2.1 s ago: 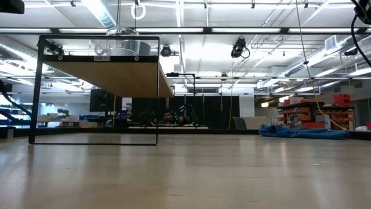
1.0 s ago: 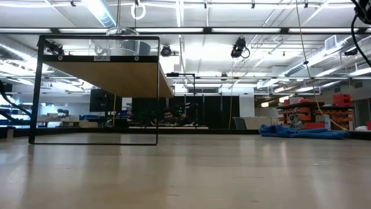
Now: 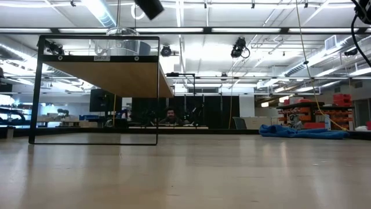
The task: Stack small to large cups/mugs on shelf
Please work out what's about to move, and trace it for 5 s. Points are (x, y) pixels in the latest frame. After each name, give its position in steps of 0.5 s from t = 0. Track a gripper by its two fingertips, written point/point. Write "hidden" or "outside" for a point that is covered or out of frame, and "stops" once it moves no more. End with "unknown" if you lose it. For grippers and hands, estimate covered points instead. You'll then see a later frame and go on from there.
left gripper: outside (130, 55)/(154, 55) (133, 60)/(155, 60) (136, 65)/(160, 66) (142, 72)/(165, 73) (141, 70)/(162, 71) (133, 60)/(152, 60) (123, 51)/(141, 52) (121, 51)/(137, 52) (122, 52)/(136, 53) (123, 54)/(136, 56)

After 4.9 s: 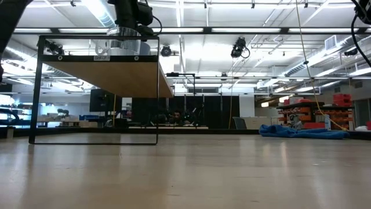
left gripper: (123, 55)/(136, 56) (123, 53)/(136, 55) (124, 53)/(135, 54) (124, 53)/(136, 54) (123, 51)/(137, 52) (120, 47)/(138, 48) (121, 27)/(134, 30) outside outside outside outside

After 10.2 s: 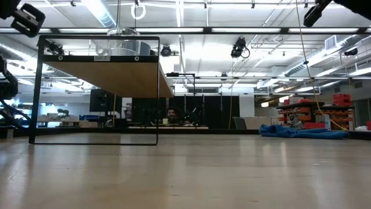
right gripper: outside outside outside outside (287, 26)/(292, 19) outside outside outside (294, 15)/(298, 9) (283, 51)/(286, 46) (279, 64)/(281, 59)

